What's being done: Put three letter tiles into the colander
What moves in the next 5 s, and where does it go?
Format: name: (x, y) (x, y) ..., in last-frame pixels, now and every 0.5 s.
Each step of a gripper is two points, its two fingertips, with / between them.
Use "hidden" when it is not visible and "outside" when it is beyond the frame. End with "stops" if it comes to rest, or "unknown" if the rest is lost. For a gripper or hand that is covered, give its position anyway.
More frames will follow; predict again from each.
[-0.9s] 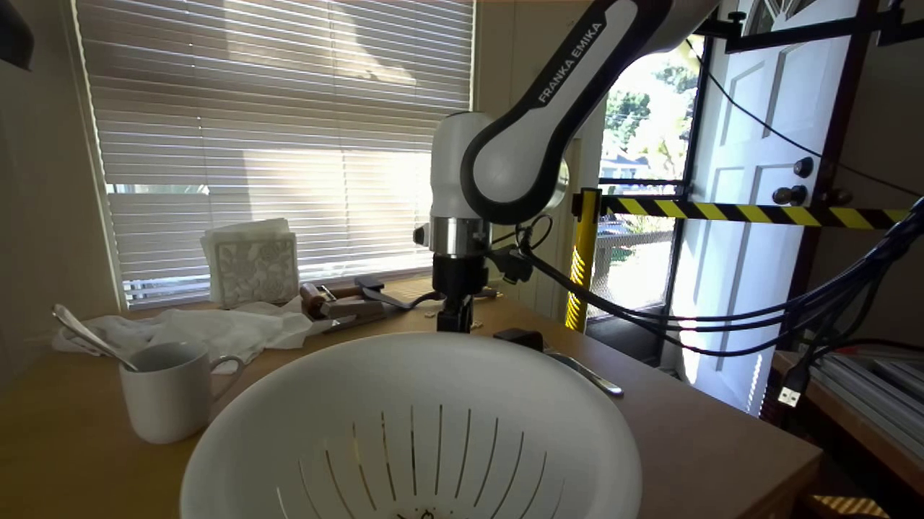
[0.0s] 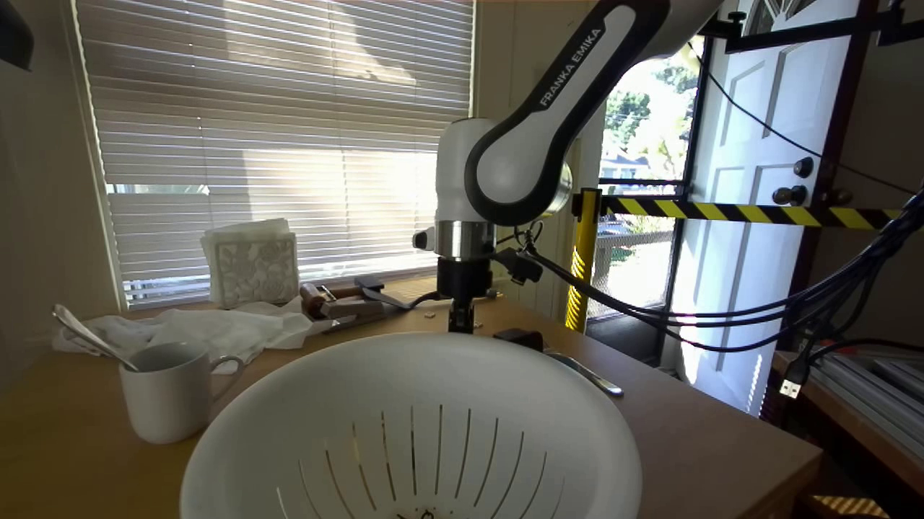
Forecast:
small cream letter tile: hidden hidden hidden hidden hidden hidden hidden hidden (442, 277) (460, 311) hidden
gripper: (460, 368)/(459, 381) (458, 372)/(457, 385) (455, 377)/(454, 389) (454, 380)/(453, 391) (446, 379)/(445, 385) (378, 296)/(373, 299) (317, 229)/(310, 220) (365, 243)/(364, 224) (459, 327)/(463, 282) (466, 352)/(473, 281) (468, 354)/(473, 286)

